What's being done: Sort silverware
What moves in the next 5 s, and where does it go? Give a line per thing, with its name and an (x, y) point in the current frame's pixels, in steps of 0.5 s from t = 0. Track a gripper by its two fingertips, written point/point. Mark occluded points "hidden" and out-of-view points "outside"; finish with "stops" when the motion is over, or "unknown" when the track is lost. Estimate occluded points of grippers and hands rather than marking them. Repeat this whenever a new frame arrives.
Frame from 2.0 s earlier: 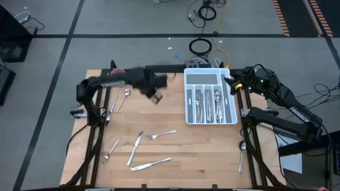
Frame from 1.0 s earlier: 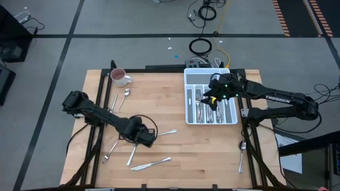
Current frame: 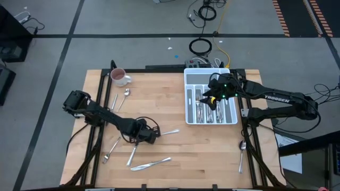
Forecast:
silver fork: (163, 134) (168, 132) (173, 124) (182, 108) (191, 89) (197, 91) (197, 98) (198, 102) (199, 104) stops
robot's left gripper: (149, 138)/(153, 137) (157, 134)/(157, 134) (160, 125)/(160, 125) (169, 96)/(169, 96) (184, 79)/(184, 79) (194, 83)/(194, 83) (194, 89)/(194, 89) (196, 93)/(196, 93) (198, 91)/(197, 92) (201, 79)/(200, 83) (150, 71)/(152, 73)
robot's right gripper: (199, 101)/(202, 95) (199, 101)/(202, 95) (200, 96)/(202, 90) (205, 91)/(207, 85) (205, 90)/(207, 85) (207, 89)/(210, 84) stops

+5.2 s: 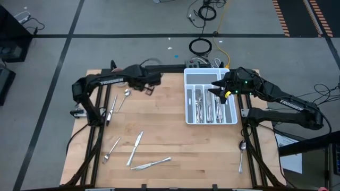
silver table knife: (112, 110) (112, 110) (112, 110) (112, 110) (121, 108) (146, 102) (158, 97) (163, 93) stops
silver spoon: (124, 99) (124, 99) (124, 99) (124, 99) (125, 98) (130, 95) stops
robot's left gripper: (138, 83)/(140, 84) (124, 89)/(125, 89) (114, 98)/(116, 98) (114, 101)/(116, 101) (112, 107)/(112, 107) (134, 107)/(134, 107) (164, 96)/(164, 96) (154, 84)/(154, 84) (146, 81)/(146, 81) (141, 83)/(141, 83) (141, 83)/(141, 83)
robot's right gripper: (208, 89)/(211, 84) (208, 89)/(211, 83) (208, 89)/(211, 83) (208, 89)/(211, 83) (208, 89)/(211, 83) (208, 89)/(211, 83) (200, 88)/(203, 83) (175, 89)/(179, 83) (168, 99)/(169, 92) (172, 100)/(173, 95) (177, 98)/(177, 98)

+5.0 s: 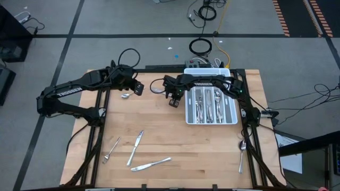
robot's left gripper: (141, 83)/(141, 83) (140, 82)/(140, 82) (140, 81)/(140, 81) (139, 80)/(139, 80) (135, 73)/(135, 73) (149, 77)/(149, 77) (159, 96)/(159, 96) (153, 91)/(153, 91) (150, 85)/(150, 89) (153, 85)/(151, 92) (152, 87)/(150, 94)
robot's right gripper: (177, 98)/(177, 98) (170, 93)/(170, 93) (170, 98)/(170, 93) (172, 94)/(173, 90) (173, 91)/(173, 91) (185, 73)/(185, 73) (196, 63)/(196, 63) (193, 67)/(193, 67) (195, 71)/(195, 71) stops

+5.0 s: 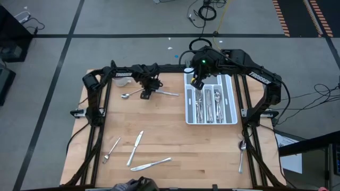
silver table knife: (163, 92) (163, 92) (164, 99) (164, 100) (164, 100) (164, 100) (165, 101) (166, 102) (167, 103) stops
robot's left gripper: (152, 87)/(150, 94) (152, 92)/(152, 93) (151, 96)/(151, 96) (149, 93)/(149, 93) (136, 89)/(136, 89) (128, 87)/(128, 88) stops
robot's right gripper: (195, 71)/(195, 71) (194, 71)/(194, 71) (194, 71)/(194, 71) (184, 81)/(185, 79) (164, 90)/(167, 84) (159, 97)/(161, 91) (160, 100)/(162, 95) (162, 99)/(163, 96) (166, 102)/(166, 102) (171, 105)/(171, 104) (179, 106)/(176, 101)

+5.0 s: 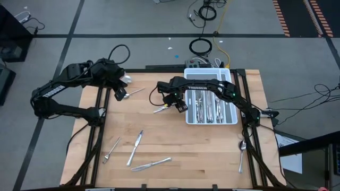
silver table knife: (168, 106) (168, 109) (156, 109) (161, 86) (195, 73) (205, 90) (209, 99) (209, 104) stops
robot's left gripper: (127, 85)/(127, 86) (127, 87)/(127, 88) (125, 89)/(126, 90) (123, 88)/(123, 88) (122, 86)/(123, 87) (126, 83)/(126, 84) (126, 83)/(126, 84) (129, 86)/(130, 87) (130, 107)/(131, 107) (136, 142)/(137, 142) (131, 159)/(134, 160)
robot's right gripper: (179, 106)/(176, 101) (179, 109)/(179, 108) (167, 106)/(167, 106) (173, 95)/(173, 95) (200, 84)/(200, 84) (205, 100)/(205, 100) (211, 107)/(211, 107) (209, 107)/(212, 106) (205, 106)/(211, 104) stops

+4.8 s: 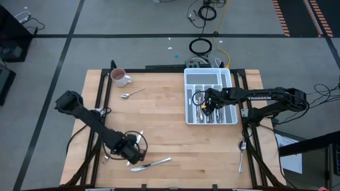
silver table knife: (135, 148) (135, 148) (135, 148) (134, 147) (137, 147) (139, 146) (139, 145) (140, 144) (139, 145) (160, 145) (177, 141)
robot's left gripper: (133, 156)/(134, 156) (127, 154)/(134, 156) (130, 148)/(138, 153) (131, 149)/(134, 152) (133, 149)/(133, 149) (139, 148)/(139, 148) (142, 136)/(143, 136) (132, 151)/(132, 151) (130, 153)/(130, 153) (154, 149)/(154, 149) (152, 141)/(152, 141)
robot's right gripper: (206, 107)/(210, 104) (205, 108)/(209, 104) (205, 108)/(209, 104) (205, 109)/(209, 105) (205, 109)/(209, 105) (202, 109)/(206, 105) (194, 113)/(196, 107) (180, 120)/(180, 113) (171, 124)/(170, 118) (175, 124)/(174, 118) (183, 130)/(180, 123)

